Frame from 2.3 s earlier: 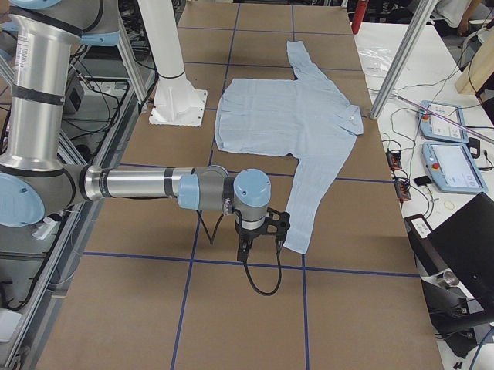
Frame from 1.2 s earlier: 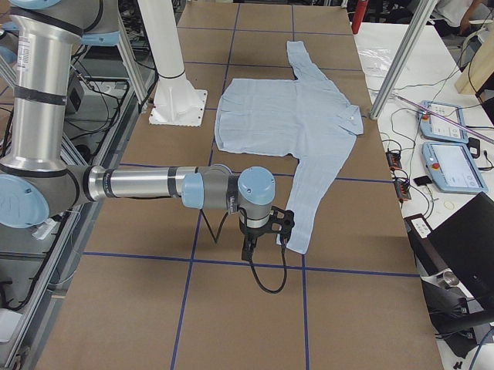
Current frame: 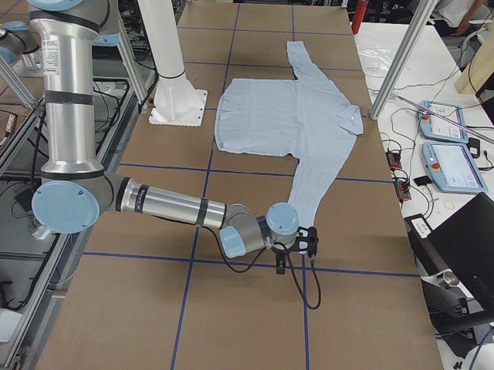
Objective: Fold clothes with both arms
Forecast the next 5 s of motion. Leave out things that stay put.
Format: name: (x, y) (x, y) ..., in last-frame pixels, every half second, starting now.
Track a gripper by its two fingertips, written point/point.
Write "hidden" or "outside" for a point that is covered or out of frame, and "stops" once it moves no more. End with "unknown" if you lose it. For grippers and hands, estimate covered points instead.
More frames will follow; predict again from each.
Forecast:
robot's right gripper: (282, 242)/(281, 267) (286, 234)/(285, 257) (284, 232)/(283, 254) (282, 236)/(281, 256) (282, 240)/(281, 252) (284, 239)/(284, 247) (285, 240)/(285, 244) (287, 236)/(287, 237) (294, 207)/(294, 207) (308, 154)/(308, 154) (318, 110)/(318, 110)

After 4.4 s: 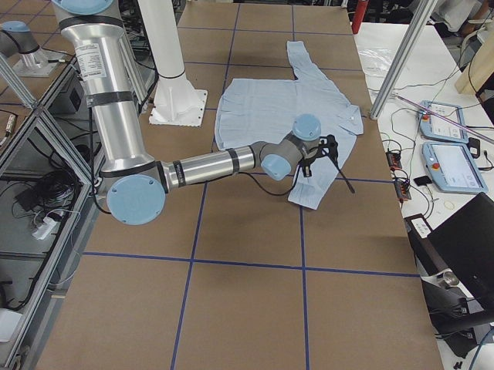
robot's left gripper: outside/(292, 3) outside/(291, 5) outside/(291, 5) outside/(291, 6) outside/(291, 6) outside/(292, 6) (297, 1)/(294, 8) (294, 16)/(294, 22) (289, 32)/(291, 38) (288, 36)/(290, 42) (287, 38)/(289, 43)
robot's right gripper: (305, 168)/(305, 168) (315, 118)/(315, 118) (322, 91)/(322, 91) (316, 87)/(316, 87) (311, 90)/(311, 90) (308, 81)/(309, 84) (305, 75)/(309, 86) (307, 83)/(309, 95) (310, 96)/(313, 108) (306, 111)/(310, 124) (303, 115)/(307, 128)

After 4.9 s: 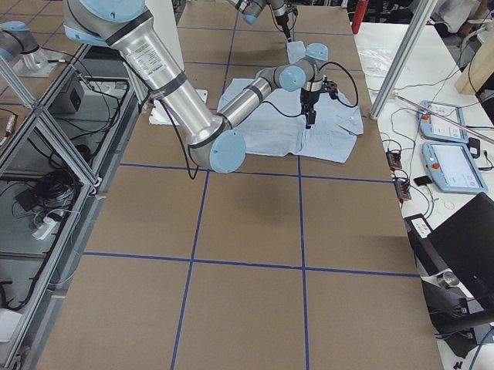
robot's left gripper: (287, 38)/(289, 43) (286, 40)/(288, 44) (287, 42)/(288, 44) (287, 43)/(287, 43) (289, 43)/(289, 43) (296, 41)/(296, 41) (304, 52)/(304, 52) (308, 65)/(308, 65) (315, 66)/(315, 66) (324, 70)/(324, 70) (331, 65)/(331, 65)
robot's right gripper: (303, 115)/(307, 128) (303, 115)/(307, 129) (303, 115)/(307, 128) (302, 116)/(307, 129) (301, 119)/(305, 133) (298, 135)/(303, 149) (295, 156)/(302, 171) (289, 171)/(297, 188) stops

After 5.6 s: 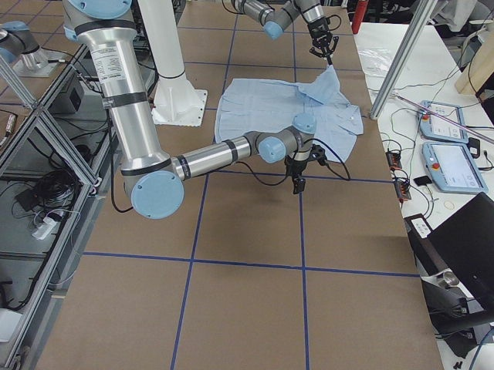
robot's left gripper: (331, 65)/(331, 65) (316, 91)/(316, 91) (294, 122)/(296, 122) (283, 122)/(294, 120) (290, 114)/(301, 113) (300, 114)/(311, 114) (304, 119)/(313, 119) (303, 122)/(312, 122) stops
robot's right gripper: (288, 176)/(295, 193) (288, 176)/(295, 193) (289, 175)/(296, 192) (290, 172)/(297, 188) (291, 170)/(299, 186) stops

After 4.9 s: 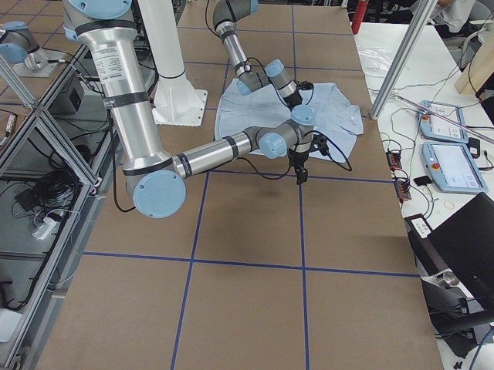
robot's left gripper: (304, 124)/(313, 125) (303, 125)/(312, 126) (306, 125)/(314, 122) (307, 112)/(314, 110) (288, 81)/(292, 83) (274, 61)/(276, 63) (272, 58)/(274, 59) (271, 58)/(274, 60) (271, 59)/(273, 61) (270, 59)/(272, 61) (259, 62)/(260, 65)
robot's right gripper: (292, 166)/(299, 183) (292, 166)/(299, 183) (292, 165)/(299, 182) (295, 153)/(302, 170) (296, 128)/(301, 144) (299, 118)/(304, 132) (309, 118)/(314, 130) (307, 129)/(313, 139) (313, 137)/(321, 147) (300, 138)/(308, 151) (264, 131)/(266, 147)

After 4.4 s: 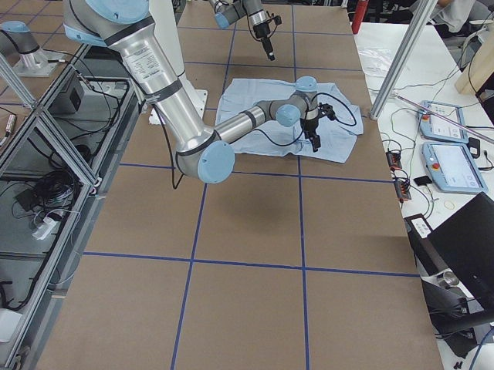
robot's left gripper: (271, 59)/(273, 61) (262, 61)/(264, 65) (248, 59)/(249, 64) (245, 59)/(246, 63) (245, 59)/(246, 64) (245, 60)/(246, 65) (245, 61)/(246, 65) (245, 61)/(246, 66) (245, 61)/(246, 66) (245, 63)/(246, 68) (246, 65)/(247, 70)
robot's right gripper: (307, 139)/(315, 151) (274, 133)/(277, 148) (235, 132)/(233, 147) (222, 144)/(220, 159) (223, 143)/(221, 157) (225, 144)/(223, 158) (228, 143)/(225, 154) (228, 145)/(226, 156) (228, 147)/(226, 156) (227, 151)/(227, 151) (227, 147)/(227, 147)

